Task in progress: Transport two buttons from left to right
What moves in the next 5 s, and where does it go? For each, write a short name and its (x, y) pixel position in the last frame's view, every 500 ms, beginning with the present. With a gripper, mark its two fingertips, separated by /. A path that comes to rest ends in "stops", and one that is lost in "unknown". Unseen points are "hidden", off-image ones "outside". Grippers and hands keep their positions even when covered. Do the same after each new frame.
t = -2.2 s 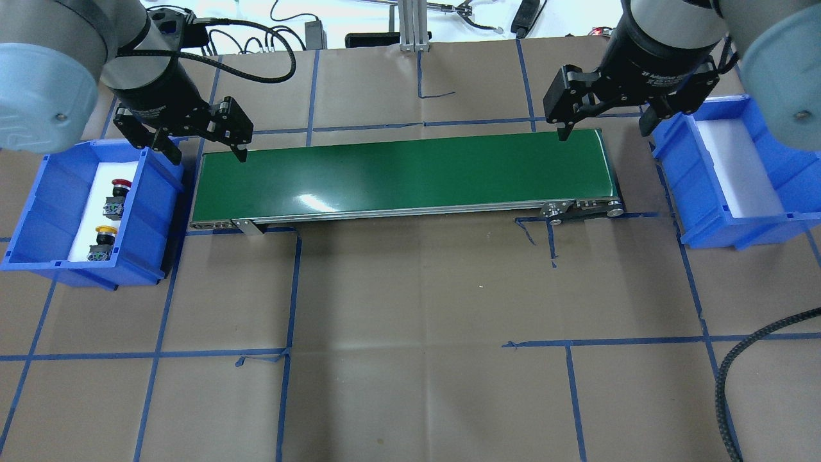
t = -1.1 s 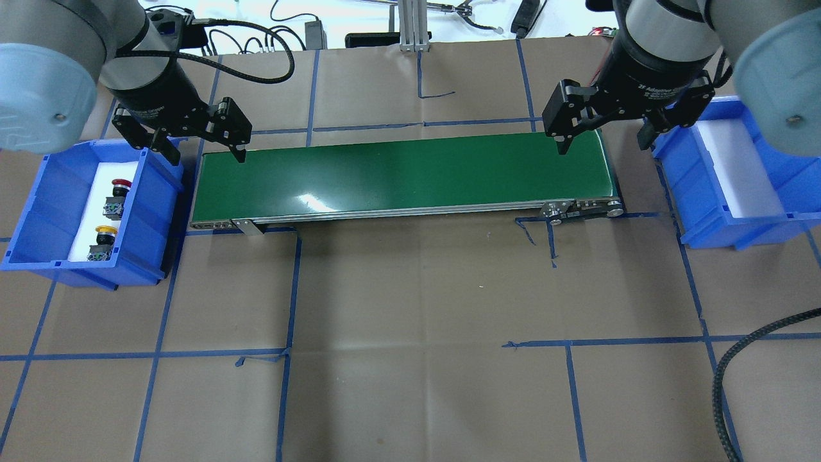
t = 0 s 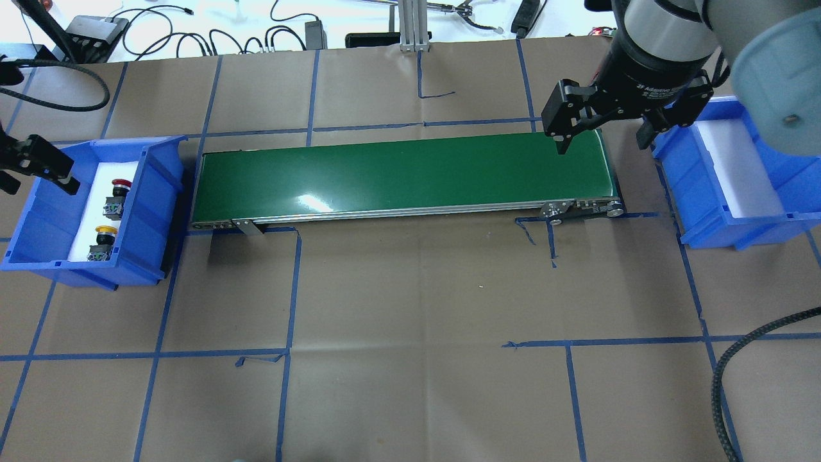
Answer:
yellow-capped push button: (103, 243) (103, 243) (103, 243) (103, 243) (103, 243) (103, 243) (103, 243) (87, 231) (37, 193) (12, 166) (124, 134)
robot's left gripper: (24, 178)/(82, 179) outside/(30, 217) outside/(52, 225) (32, 219)/(81, 222) (60, 232)/(106, 235) (77, 242)/(120, 245) (86, 246)/(120, 248) (81, 236)/(101, 237) (25, 195)/(48, 196) outside/(21, 164) (98, 134)/(123, 134)

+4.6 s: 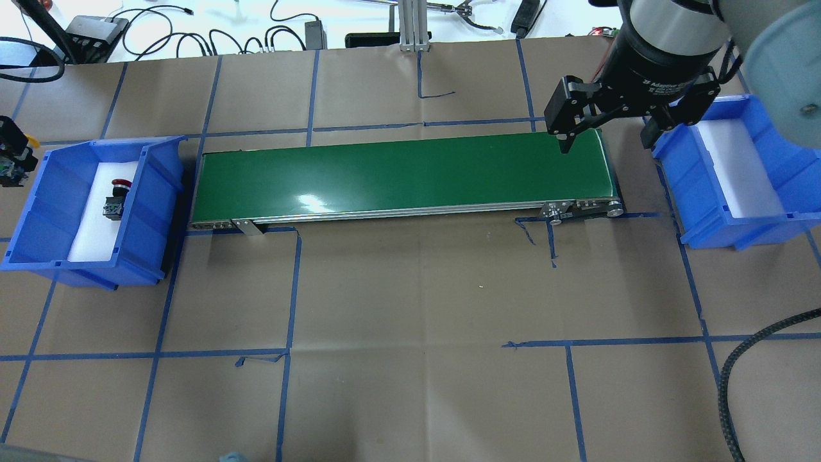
yellow-capped push button: (15, 163) (146, 133) (231, 142) (245, 160) (258, 177) (271, 177) (284, 177) (295, 176) (307, 175) (317, 174) (326, 173)
robot's left gripper: (11, 157)/(36, 157) (124, 131)/(148, 130) (215, 138)/(237, 138) (240, 166)/(261, 166) (247, 178)/(267, 177) (225, 161)/(270, 159) (196, 137)/(248, 134) (171, 134)/(226, 133) (99, 142)/(152, 141) (37, 157)/(88, 158) (35, 164)/(84, 163)

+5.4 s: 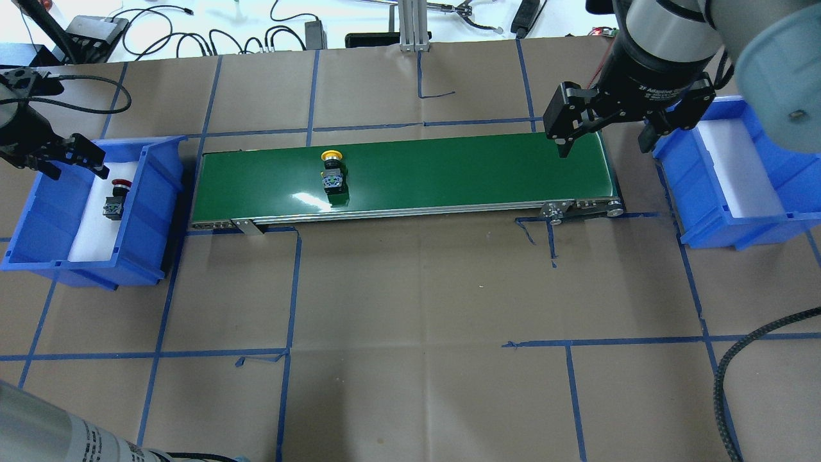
yellow-capped push button: (333, 172) (345, 171) (357, 171) (367, 170) (377, 170) (393, 168) (406, 167) (418, 166) (429, 166) (440, 165) (453, 164)
red-capped push button: (117, 199) (117, 199) (117, 199) (114, 195) (111, 192) (74, 174) (68, 163) (132, 154) (187, 152) (212, 162) (230, 175)
robot's left gripper: (61, 176)/(106, 176) (82, 190)/(125, 190) (90, 195)/(131, 195) (101, 198)/(125, 198) (92, 187)/(112, 187) (66, 174)/(87, 174) (41, 161)/(64, 161) (109, 149)/(132, 147) (178, 148)/(201, 146) (203, 162)/(225, 160) (220, 175)/(240, 173)
robot's right gripper: (564, 150)/(638, 147) (564, 151)/(638, 147) (563, 151)/(636, 147) (561, 150)/(635, 147) (563, 149)/(637, 145) (563, 147)/(637, 143) (555, 146)/(624, 142) (535, 118)/(594, 115) (520, 115)/(574, 113) (514, 123)/(565, 122) (513, 125)/(564, 124)

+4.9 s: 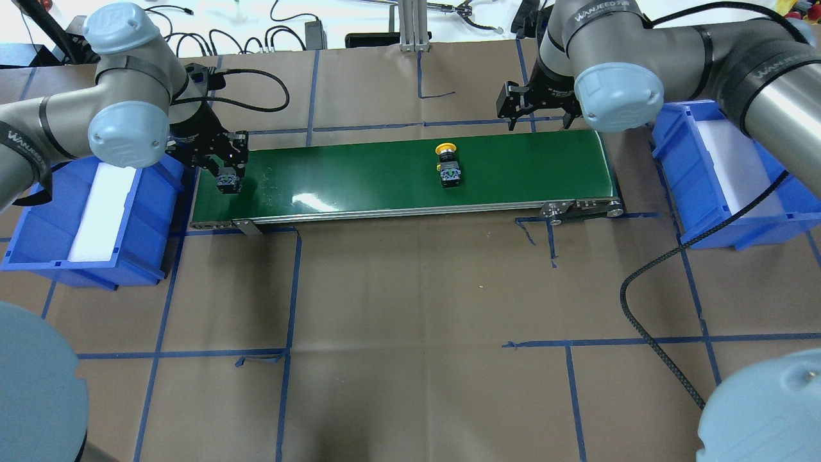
yellow-capped push button: (449, 164) (465, 164) (476, 163) (489, 163) (502, 162) (515, 161) (551, 145) (629, 121) (725, 124) (768, 146) (751, 181)
red-capped push button: (228, 173) (239, 178) (251, 178) (262, 177) (274, 176) (287, 175) (299, 174) (310, 173) (321, 173) (332, 172) (343, 171)
robot's left gripper: (218, 173)/(238, 171) (222, 175)/(242, 174) (201, 162)/(247, 158) (192, 157)/(241, 153) (191, 161)/(244, 157) (177, 171)/(236, 168) (173, 159)/(234, 156) stops
robot's right gripper: (513, 124)/(564, 123) (511, 133)/(561, 132) (504, 126)/(553, 128) (491, 139)/(538, 144) (482, 155)/(528, 158) (495, 165)/(539, 166) (519, 154)/(541, 155) (609, 120)/(634, 119) (748, 113)/(774, 109) (746, 148)/(771, 144) (732, 185)/(755, 182)

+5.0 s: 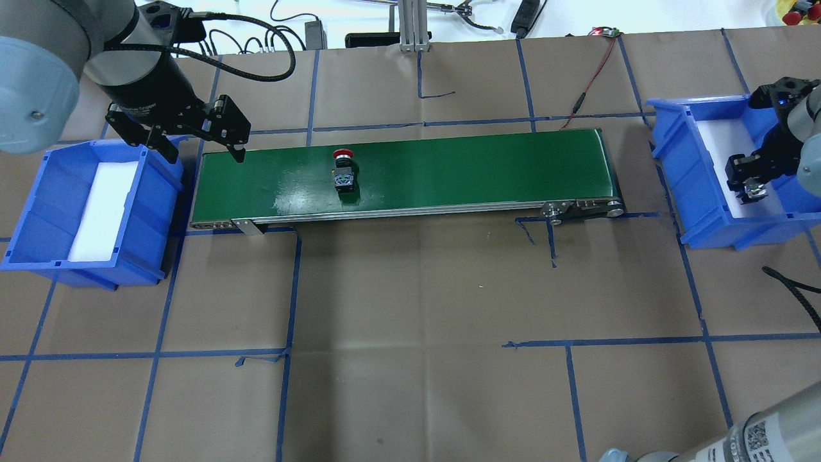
yellow-capped push button: (750, 184) (740, 195) stops
red-capped push button: (344, 171) (356, 170) (367, 169) (377, 169) (389, 168) (400, 167) (411, 166) (423, 166) (435, 166) (446, 164) (456, 163)
robot's right gripper: (732, 186)/(755, 184) (724, 202)/(747, 200) (718, 197)/(754, 195) (721, 185)/(771, 181) (762, 133)/(820, 130) (714, 94)/(777, 91) (607, 92)/(670, 92) (574, 105)/(637, 103) (570, 108)/(633, 107) (564, 125)/(624, 124) (550, 132)/(607, 133)

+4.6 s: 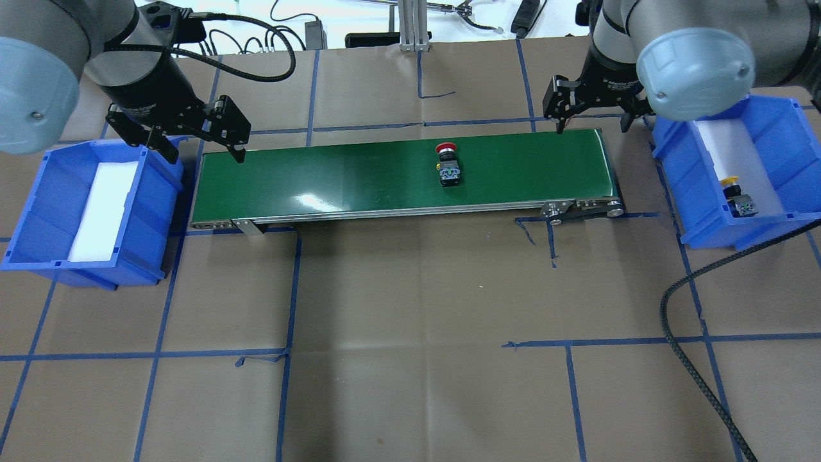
red-capped push button: (449, 164) (458, 163) (473, 163) (486, 162) (497, 161) (509, 160) (521, 160) (535, 160) (600, 137) (716, 96) (751, 104)
robot's right gripper: (561, 128)/(620, 127) (549, 133)/(605, 134) (541, 139)/(595, 142) (527, 140)/(578, 145) (502, 146)/(551, 150) (493, 153)/(540, 157) (496, 157)/(540, 161) (523, 165)/(545, 167) (576, 140)/(600, 141) (699, 91)/(724, 89) (731, 104)/(754, 101)

